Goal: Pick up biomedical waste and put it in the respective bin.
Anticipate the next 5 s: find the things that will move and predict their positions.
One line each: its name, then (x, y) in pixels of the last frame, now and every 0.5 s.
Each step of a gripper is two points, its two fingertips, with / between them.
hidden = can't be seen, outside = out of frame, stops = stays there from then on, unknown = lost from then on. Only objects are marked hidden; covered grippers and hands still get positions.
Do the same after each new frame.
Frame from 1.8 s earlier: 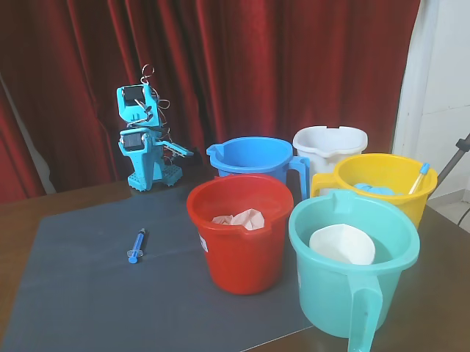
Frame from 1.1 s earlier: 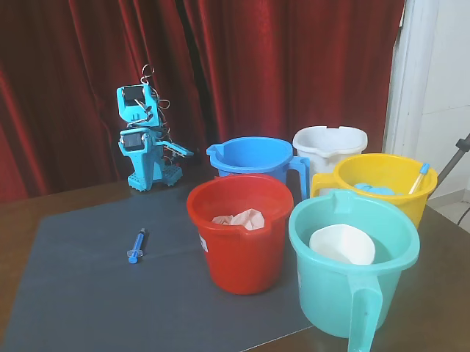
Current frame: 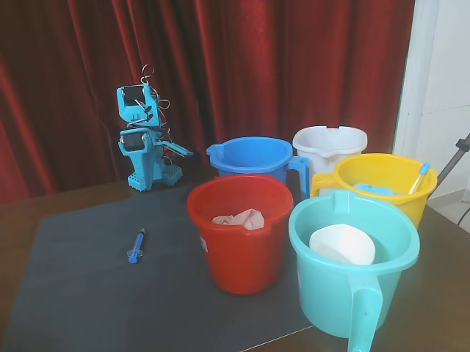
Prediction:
gripper: (150, 190)/(150, 190) (146, 188)/(146, 188) (119, 152)/(119, 152) (129, 186)/(128, 186) (150, 210)/(129, 213) (151, 224)/(127, 229) (138, 227)/(100, 233) (137, 227)/(98, 235) (139, 241)/(100, 248) (142, 252)/(105, 261) (144, 268)/(106, 277)

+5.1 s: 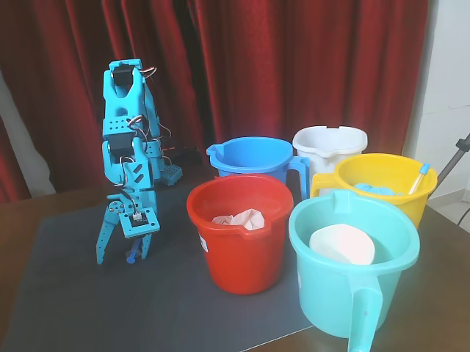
blue plastic syringe: (137, 246) (137, 246) (137, 246) (138, 246) (141, 246) (133, 230) (149, 152) (222, 156) (245, 181) (245, 175) hidden
gripper: (145, 267)/(107, 276) (147, 263)/(112, 272) (147, 242)/(112, 249) (155, 241)/(141, 244) (143, 243)/(139, 243) (141, 236)/(137, 237) (156, 163)/(152, 164) (229, 153)/(225, 155) (247, 181)/(243, 183) (242, 165)/(237, 167) (243, 166)/(230, 171)

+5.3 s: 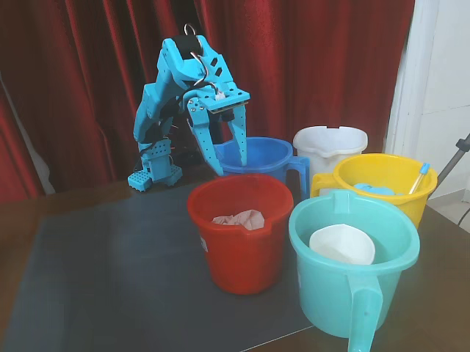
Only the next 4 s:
gripper: (243, 166)/(226, 173) (191, 75)/(191, 75) (133, 104)/(133, 104) (145, 161)/(145, 161) (150, 189)/(150, 189) stops

